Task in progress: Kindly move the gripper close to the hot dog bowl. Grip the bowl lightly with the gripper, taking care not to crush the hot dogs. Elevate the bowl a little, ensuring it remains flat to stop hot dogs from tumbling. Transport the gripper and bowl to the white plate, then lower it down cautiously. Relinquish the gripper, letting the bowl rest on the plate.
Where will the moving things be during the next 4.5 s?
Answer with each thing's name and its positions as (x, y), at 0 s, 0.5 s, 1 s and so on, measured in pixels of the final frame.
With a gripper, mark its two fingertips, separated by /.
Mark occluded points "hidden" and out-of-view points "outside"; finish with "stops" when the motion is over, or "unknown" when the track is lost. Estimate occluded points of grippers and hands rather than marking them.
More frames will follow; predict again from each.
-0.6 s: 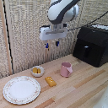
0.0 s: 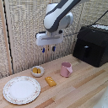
small white bowl with hot dogs: (38, 71) (38, 71) (38, 71) (38, 71) (38, 72) (38, 69) (37, 64) (33, 63) (28, 68) (24, 72)
gripper: (54, 50)/(44, 52) (53, 58)/(44, 59) (52, 64)/(43, 66) (52, 71)/(43, 72) (50, 73)/(42, 74) (46, 72)/(44, 72) (44, 65)/(43, 65) (40, 58)/(40, 58) (34, 62)/(34, 63) (29, 73)/(29, 73)

